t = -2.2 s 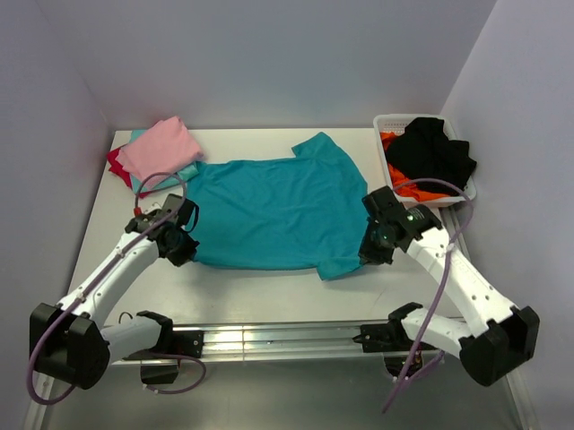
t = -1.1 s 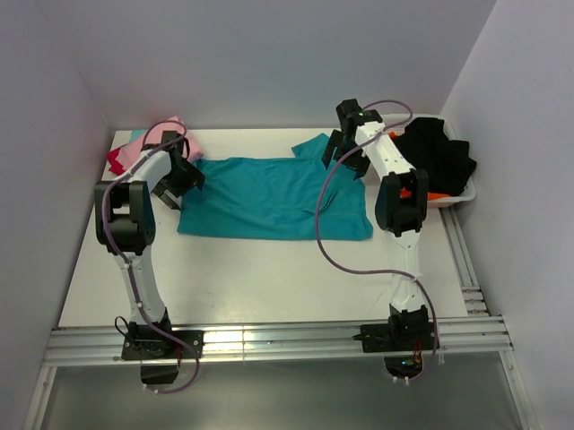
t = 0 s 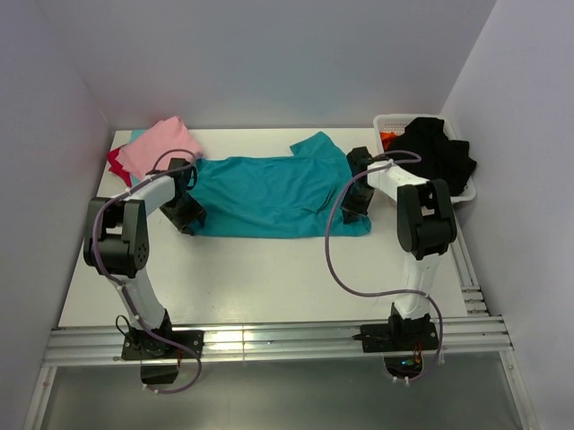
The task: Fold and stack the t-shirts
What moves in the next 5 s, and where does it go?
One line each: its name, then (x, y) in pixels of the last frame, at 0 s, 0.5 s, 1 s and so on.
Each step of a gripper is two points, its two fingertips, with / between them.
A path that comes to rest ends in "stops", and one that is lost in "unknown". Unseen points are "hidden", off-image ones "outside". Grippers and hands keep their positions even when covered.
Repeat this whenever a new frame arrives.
teal t-shirt: (282, 194) (285, 200) (285, 216) (285, 221) stops
robot's left gripper: (192, 234)/(201, 226) (196, 231)/(196, 231) (201, 256)/(201, 256) (189, 253)/(210, 237) (189, 251)/(207, 237) (189, 253)/(207, 240) (189, 254)/(206, 241) (191, 251)/(207, 239) (189, 245)/(212, 229) (188, 259)/(212, 242) (190, 262)/(213, 244)
robot's right gripper: (346, 222)/(346, 222) (350, 236)/(350, 236) (366, 258)/(366, 258) (354, 212)/(360, 215) (346, 221)/(346, 221) (339, 231)/(339, 231) (335, 222)/(335, 222) (311, 176)/(319, 180) (343, 192)/(368, 206) (344, 245)/(368, 260) (342, 243)/(366, 259)

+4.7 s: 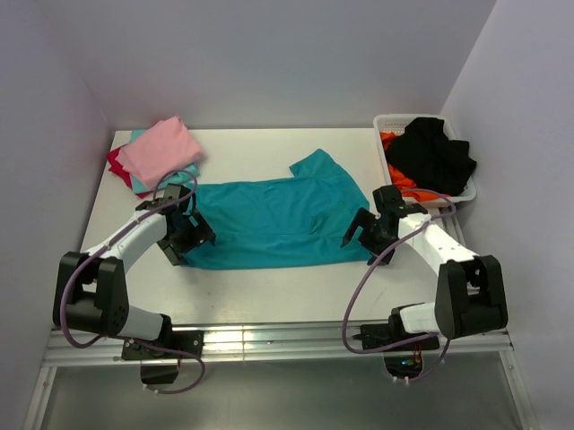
teal t-shirt: (285, 221) (285, 221) (285, 221) (285, 221) (288, 226) (295, 236) (294, 240) stops
robot's left gripper: (188, 262)/(212, 245) (189, 262)/(212, 244) (193, 269)/(209, 256) (200, 264)/(202, 263) (204, 265)/(204, 265) (204, 278)/(215, 271) (203, 217)/(225, 200) (200, 186)/(215, 172) (202, 192)/(217, 180) (202, 202)/(217, 191) (201, 206)/(215, 194)
robot's right gripper: (343, 246)/(367, 262) (346, 246)/(370, 262) (355, 258)/(364, 264) (357, 259)/(357, 259) (363, 270)/(363, 270) (369, 279)/(381, 287) (354, 200)/(377, 215) (332, 161)/(351, 172) (335, 166)/(353, 177) (325, 165)/(337, 173) (330, 173)/(330, 173)

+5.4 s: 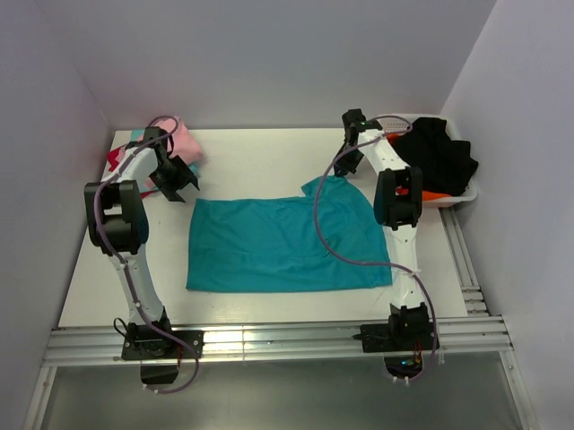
robot's left gripper: (185, 200)/(198, 189) (190, 206)/(202, 197) (196, 203)/(203, 197) (201, 193)/(201, 193) (202, 191)/(202, 191) (199, 188)/(199, 188) (195, 195)/(195, 195) (190, 205)/(190, 205) (186, 236)/(190, 233) (174, 234)/(190, 220) (176, 232)/(190, 220)
robot's right gripper: (337, 177)/(337, 177) (342, 179)/(342, 179) (343, 179)/(343, 179) (344, 179)/(344, 179) (352, 164)/(352, 164) (353, 162)/(353, 162) (357, 167)/(357, 167) (362, 192)/(362, 192) (358, 239)/(378, 254) (359, 228)/(383, 246) (332, 224)/(357, 239)

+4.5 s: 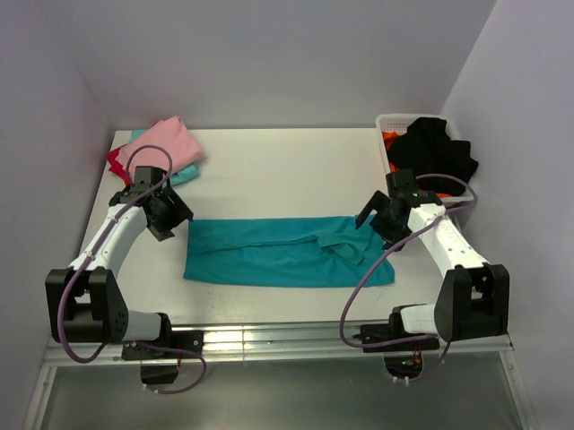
teal t-shirt: (291, 252) (291, 252) (291, 252) (291, 252) (291, 252) (290, 252) (288, 254) (289, 254) (289, 254) (289, 254) (267, 236)
robot's left gripper: (174, 234)/(190, 220) (176, 232)/(190, 220) (177, 231)/(189, 220) (177, 231)/(189, 221) (178, 232)/(190, 223) (179, 234)/(191, 225) (181, 234)/(193, 225) (183, 227)/(194, 219) (206, 237)/(209, 234) (214, 236)/(214, 236) (219, 264)/(219, 264)
robot's right gripper: (358, 228)/(383, 246) (330, 224)/(355, 239) (318, 234)/(344, 248) (316, 236)/(338, 247) (325, 239)/(325, 239) (327, 241)/(327, 241) (310, 266)/(337, 276) (315, 234)/(336, 241) (350, 245)/(350, 245) (350, 256)/(350, 256) (310, 199)/(310, 199)

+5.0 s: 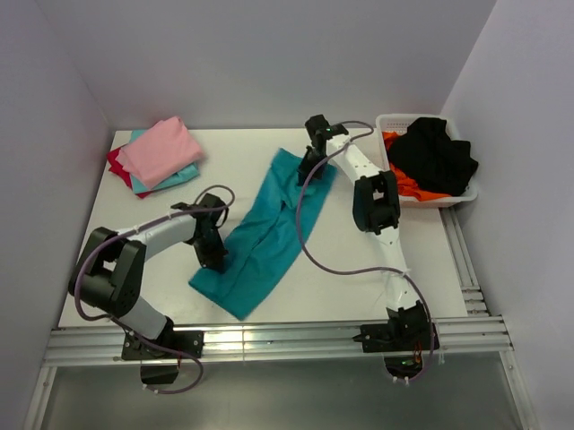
robot's left gripper: (222, 271)/(222, 271) (261, 250)/(271, 247) (239, 235)/(255, 230) (213, 265)/(228, 258) (207, 270)/(221, 262) (207, 271)/(220, 263) (207, 270)/(220, 262) (206, 271)/(219, 264) (202, 283)/(217, 276) (212, 300)/(227, 294) (218, 305)/(233, 299)
robot's right gripper: (299, 187)/(299, 187) (250, 155)/(267, 170) (314, 184)/(337, 193) (305, 279)/(327, 286) (280, 299)/(301, 302) (273, 301)/(276, 301) (269, 299)/(290, 299) (268, 304)/(282, 305) (280, 305)/(280, 305) (286, 303)/(286, 303) (284, 301)/(284, 301)

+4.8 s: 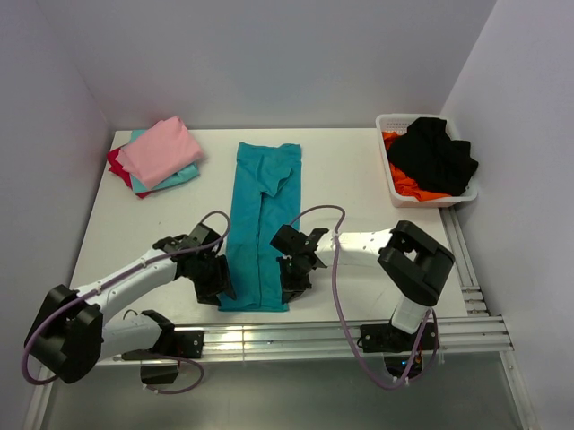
teal t-shirt: (263, 228) (263, 228) (263, 228) (263, 229) (264, 228) (269, 217) (270, 204) (270, 197) stops
robot's left gripper: (221, 303)/(235, 297) (215, 302)/(229, 295) (217, 306)/(230, 300) (217, 311)/(228, 306) (227, 307)/(227, 307) (240, 272)/(240, 272) (239, 230)/(239, 230) (238, 197)/(238, 197) (216, 189)/(240, 177) (206, 213)/(229, 200) (204, 217)/(226, 205)
robot's right gripper: (284, 301)/(284, 301) (284, 301)/(284, 301) (284, 301)/(284, 301) (284, 301)/(284, 301) (292, 303)/(292, 303) (297, 281)/(297, 281) (300, 234)/(300, 234) (295, 198)/(295, 198) (288, 191)/(315, 196) (307, 203)/(307, 203) (286, 223)/(286, 223)

